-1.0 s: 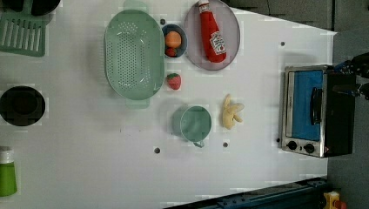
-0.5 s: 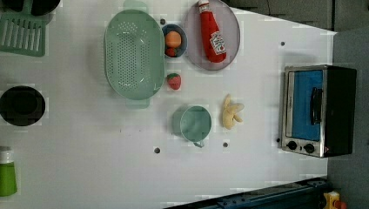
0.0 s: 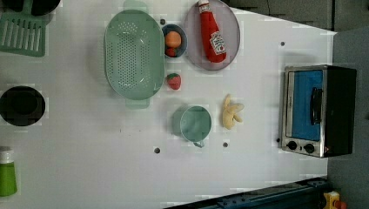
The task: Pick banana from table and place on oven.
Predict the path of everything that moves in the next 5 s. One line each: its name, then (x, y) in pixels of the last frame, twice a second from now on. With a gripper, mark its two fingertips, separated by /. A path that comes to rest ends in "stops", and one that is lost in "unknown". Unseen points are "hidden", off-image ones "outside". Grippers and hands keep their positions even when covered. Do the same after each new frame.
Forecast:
peeled toy banana: (231, 113) (231, 113) (231, 113) (231, 113) (233, 111) (235, 102) stops
black robot gripper: outside (253, 114)/(271, 131) (241, 103)/(257, 119) (224, 108)/(240, 123) (214, 121)/(225, 130) (224, 114)/(228, 118) (264, 108)/(269, 115) (336, 116)/(340, 122) (350, 122)/(353, 128) (357, 122)/(360, 128) outside

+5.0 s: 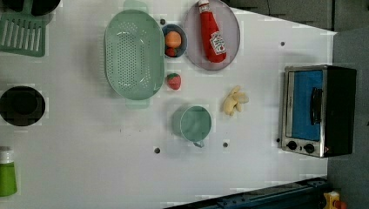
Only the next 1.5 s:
black robot gripper: outside (353, 108)/(356, 110) (366, 104)/(367, 107) outside

